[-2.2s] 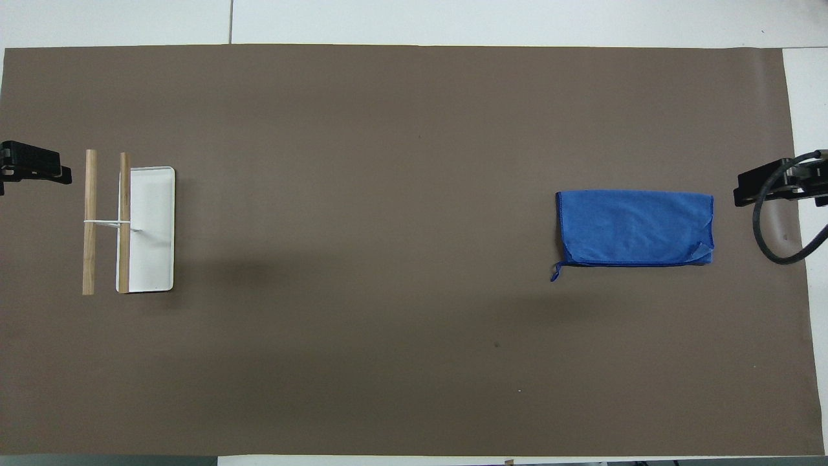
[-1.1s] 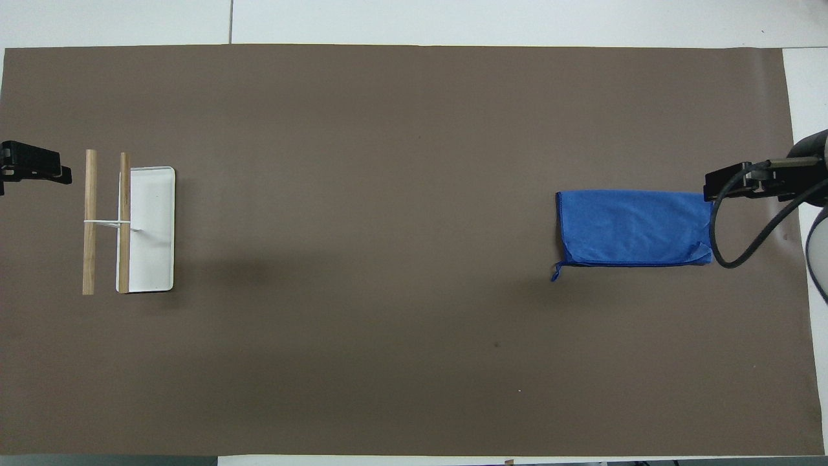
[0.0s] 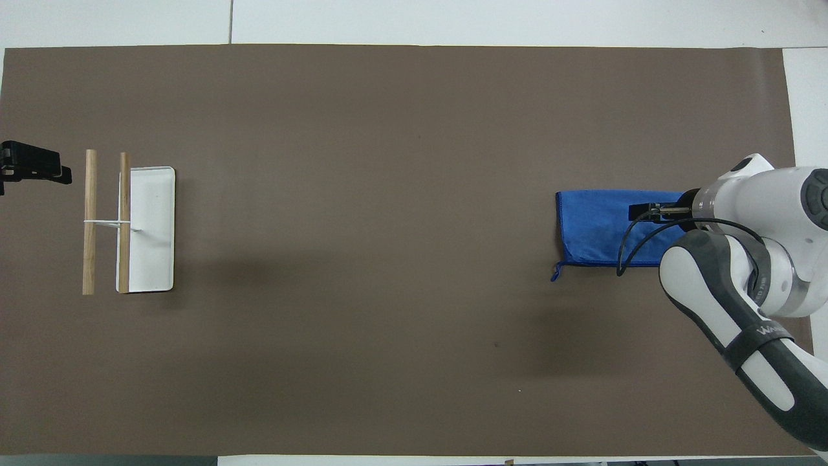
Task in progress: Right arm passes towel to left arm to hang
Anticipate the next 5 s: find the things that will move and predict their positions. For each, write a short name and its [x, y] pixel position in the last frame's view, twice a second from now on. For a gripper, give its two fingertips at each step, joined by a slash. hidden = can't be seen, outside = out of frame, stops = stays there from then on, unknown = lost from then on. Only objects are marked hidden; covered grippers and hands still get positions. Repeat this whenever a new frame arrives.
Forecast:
blue towel: [634, 229] [634, 229] [633, 228] [619, 219] [575, 190] [484, 159] [379, 144] [311, 164] [262, 196] [240, 218] [238, 209]
robot's left gripper: [63, 175]/outside [63, 175]/outside [63, 175]/outside [63, 175]/outside [63, 175]/outside [63, 175]/outside [81, 175]/[18, 184] [103, 164]/[44, 182] [167, 128]/[132, 173] [213, 140]/[188, 191] [217, 160]/[197, 215]
robot's right gripper: [677, 216]/[631, 215] [660, 219]/[618, 219] [642, 218]/[630, 218] [624, 212]/[623, 212] [588, 170]/[587, 169] [497, 131]/[496, 130] [389, 108]/[388, 106] [321, 125]/[320, 123] [268, 162]/[267, 161] [247, 180]/[246, 179] [250, 169]/[250, 167]

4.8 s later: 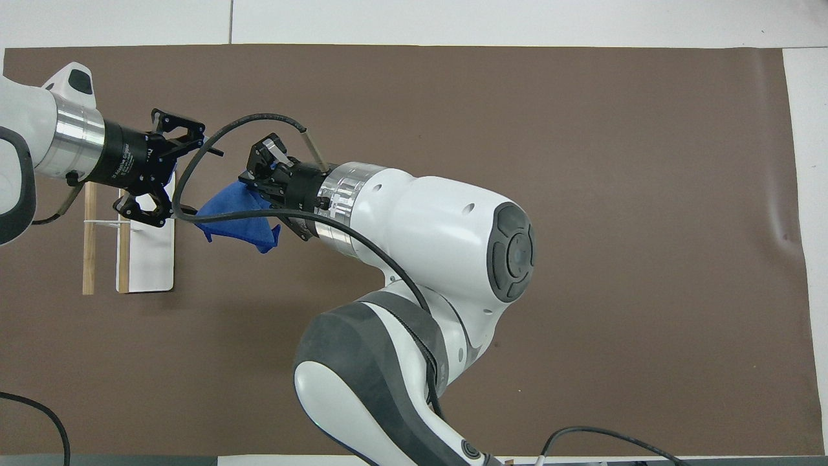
blue towel: [241, 216] [235, 197] [235, 184] [234, 182] [232, 181] [244, 180] [204, 164] [164, 167] [106, 183] [114, 184] [155, 172]
robot's left gripper: [216, 153]/[193, 207] [220, 167]/[205, 224] [216, 154]/[208, 213] [223, 163]/[222, 176] [214, 165]/[214, 167] [210, 163]/[210, 164] [171, 139]/[171, 141] [100, 139]/[100, 141] [19, 162]/[20, 164] [43, 163]/[44, 165] [103, 157]/[104, 158]
robot's right gripper: [249, 178]/[248, 176] [251, 159]/[250, 157] [249, 145]/[248, 144] [249, 146]/[249, 144] [250, 146]/[249, 144] [283, 156]/[270, 132] [429, 138]/[383, 108] [571, 144]/[519, 135] [673, 160]/[612, 153] [808, 191]/[734, 183] [802, 202]/[727, 194]

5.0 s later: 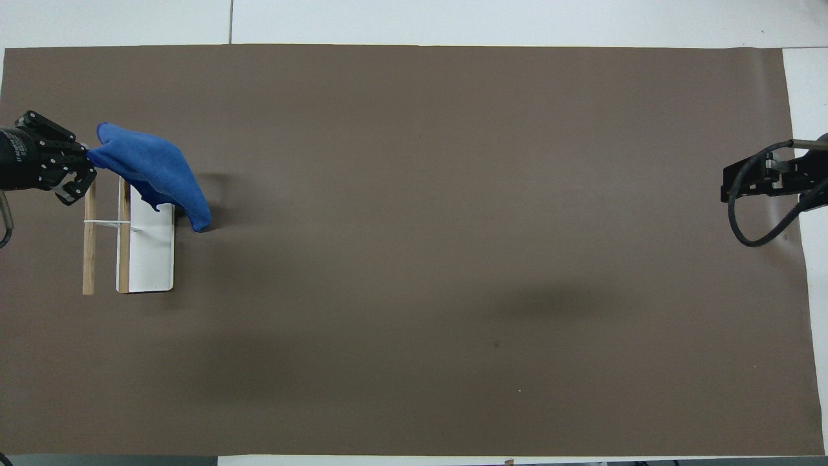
blue towel: [155, 171] [150, 181] [114, 181] [97, 185] [100, 189] [109, 193] [126, 192] stops
robot's left gripper: [101, 155]/[102, 157] [99, 167]/[100, 168] [35, 181]/[36, 182] outside [15, 215]/[17, 216] [12, 229]/[16, 232] outside/[0, 233] outside [41, 129]/[11, 173] [95, 151]/[40, 175] [65, 151]/[1, 170]

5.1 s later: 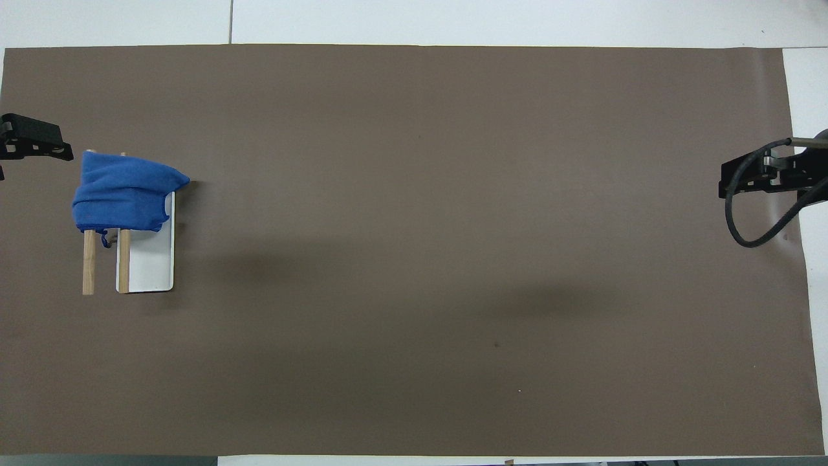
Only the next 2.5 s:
robot's left gripper: [63, 153]/outside [74, 187]/[9, 204] [82, 194]/[17, 207] [88, 202]/[23, 208] [85, 205]/[19, 207] [82, 206]/[16, 206]

